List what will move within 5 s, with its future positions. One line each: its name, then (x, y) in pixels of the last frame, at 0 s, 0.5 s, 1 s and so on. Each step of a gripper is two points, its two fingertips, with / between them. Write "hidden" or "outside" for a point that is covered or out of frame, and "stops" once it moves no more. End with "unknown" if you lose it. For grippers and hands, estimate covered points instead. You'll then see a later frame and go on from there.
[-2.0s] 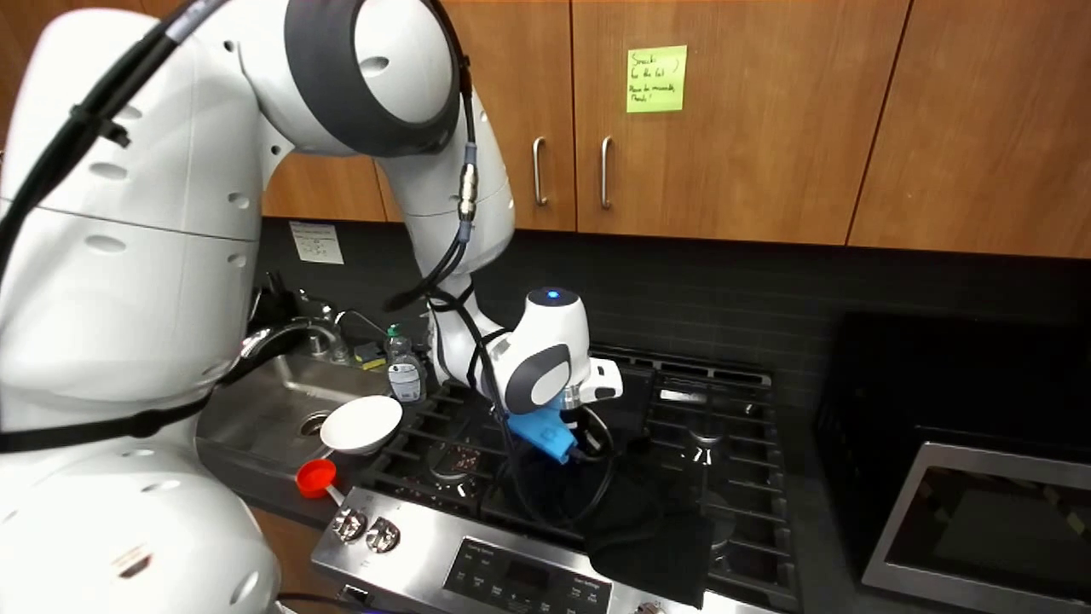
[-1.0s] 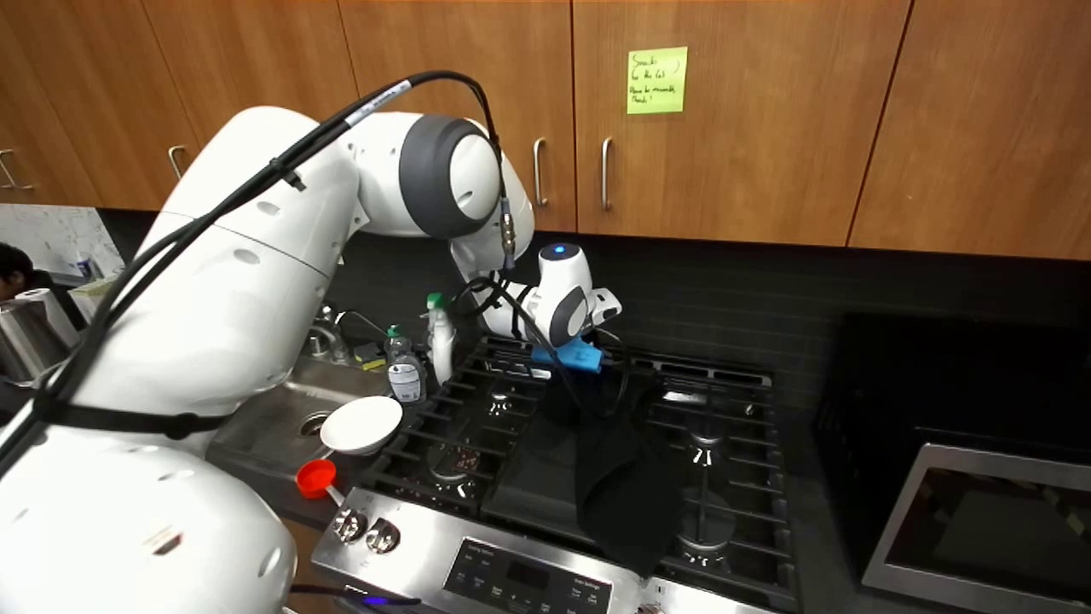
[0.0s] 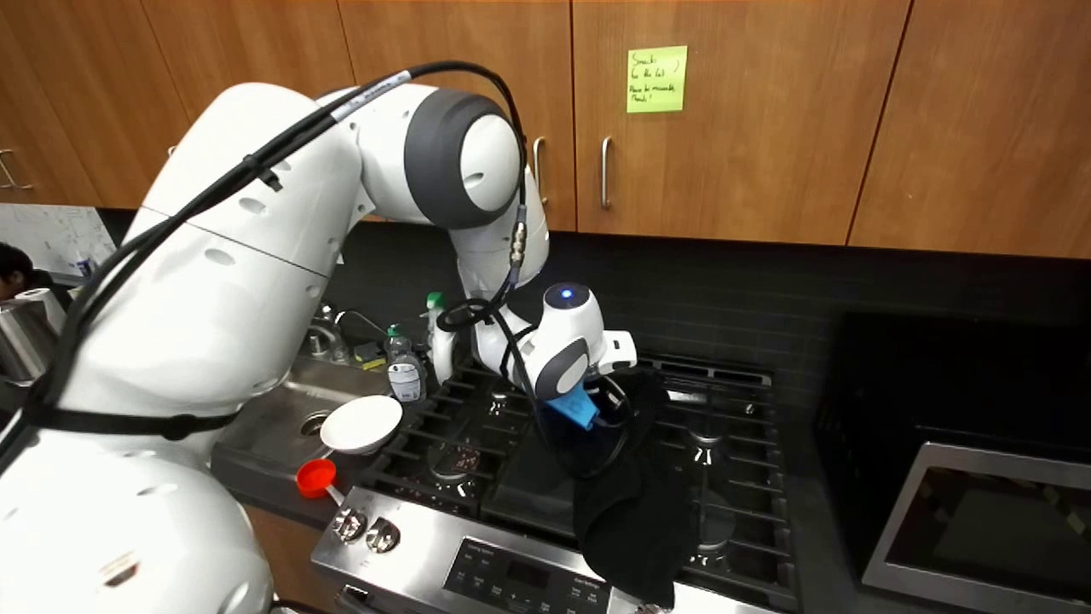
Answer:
black cloth: (619, 488) (623, 520) (624, 530) (613, 496) (606, 469) (604, 458) (605, 470) (612, 497) (619, 525) stops
gripper: (603, 414)/(598, 411) (580, 456)/(576, 452) (572, 466)/(568, 462) (577, 406)/(571, 403) (572, 387)/(567, 385) (573, 378)/(568, 377) (590, 393)/(584, 391) (593, 422)/(588, 419) (578, 462)/(573, 457) (568, 495)/(564, 490) (573, 452)/(568, 449)

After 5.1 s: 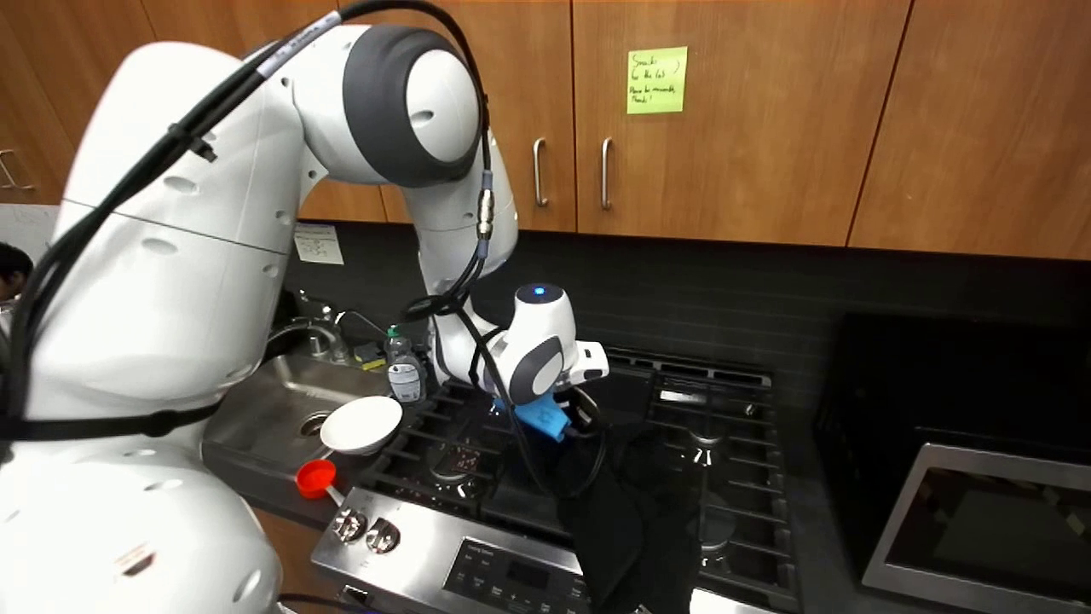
black cloth: (615, 518) (608, 488) (598, 459) (605, 468) (610, 479) (609, 498) (607, 518) stops
gripper: (571, 437)/(566, 434) (568, 406)/(563, 404) (567, 381)/(562, 380) (577, 380)/(571, 379) (589, 407)/(584, 404) (585, 440)/(580, 437) (562, 476)/(557, 471) (561, 474)/(557, 469) (561, 474)/(557, 469) (570, 482)/(554, 463) (594, 469)/(560, 441)

